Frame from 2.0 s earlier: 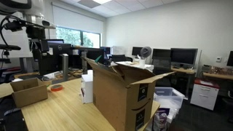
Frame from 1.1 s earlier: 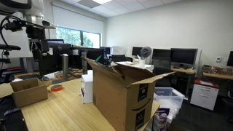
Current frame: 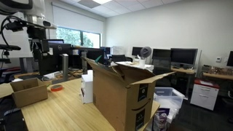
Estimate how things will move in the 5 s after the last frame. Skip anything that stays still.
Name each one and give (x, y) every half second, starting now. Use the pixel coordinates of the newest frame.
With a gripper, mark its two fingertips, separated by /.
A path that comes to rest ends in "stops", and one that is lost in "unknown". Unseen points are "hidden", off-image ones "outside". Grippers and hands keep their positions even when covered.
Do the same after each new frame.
gripper: (44, 61)/(37, 60) (47, 60)/(40, 60) (50, 60)/(43, 60) (52, 61)/(45, 61) (47, 64)/(39, 62) (40, 65)/(31, 64) (40, 67)/(34, 66) (54, 70)/(50, 69) (64, 75)/(61, 73) (73, 78)/(70, 76) (77, 79)/(75, 77)

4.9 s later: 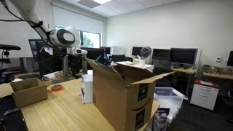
gripper: (77, 79)/(74, 77) (80, 79)/(78, 76) (80, 80)/(78, 77) (79, 82)/(77, 79) (79, 83)/(77, 80) (79, 83)/(76, 80) (79, 84)/(77, 81) (81, 84)/(79, 81) (81, 85)/(80, 83) stops

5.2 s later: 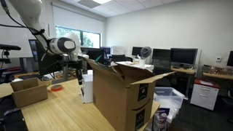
small white drawer cabinet: (91, 88) (89, 89) (87, 90) (85, 91) stops
translucent white drawer: (91, 82) (86, 83) (82, 84) (78, 84) (76, 85) (76, 85) (74, 85) (72, 86) stops
gripper: (81, 85)/(80, 84) (76, 86)/(76, 85) (70, 87)/(70, 86) (65, 88)/(65, 88) (63, 89)/(63, 88) (63, 89)/(63, 88) (59, 90)/(59, 90) (58, 90)/(58, 89) stops

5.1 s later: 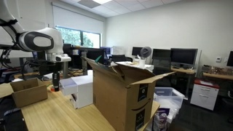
gripper: (57, 91)/(57, 90) (57, 92)/(57, 91) (55, 92)/(55, 92) (55, 93)/(55, 91) (55, 93)/(55, 91) (56, 89)/(56, 86) (62, 77)/(61, 74) (60, 73)/(57, 71) (59, 74)/(56, 72) (60, 76)/(56, 74) (57, 77)/(53, 75)

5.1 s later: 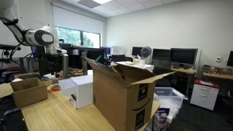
gripper: (58, 77)/(53, 75) (59, 78)/(54, 77) (58, 79)/(52, 78) (58, 81)/(52, 80) (59, 83)/(53, 81) (59, 83)/(53, 81) (58, 82)/(52, 81) (57, 83)/(51, 82) (59, 85)/(53, 84) stops

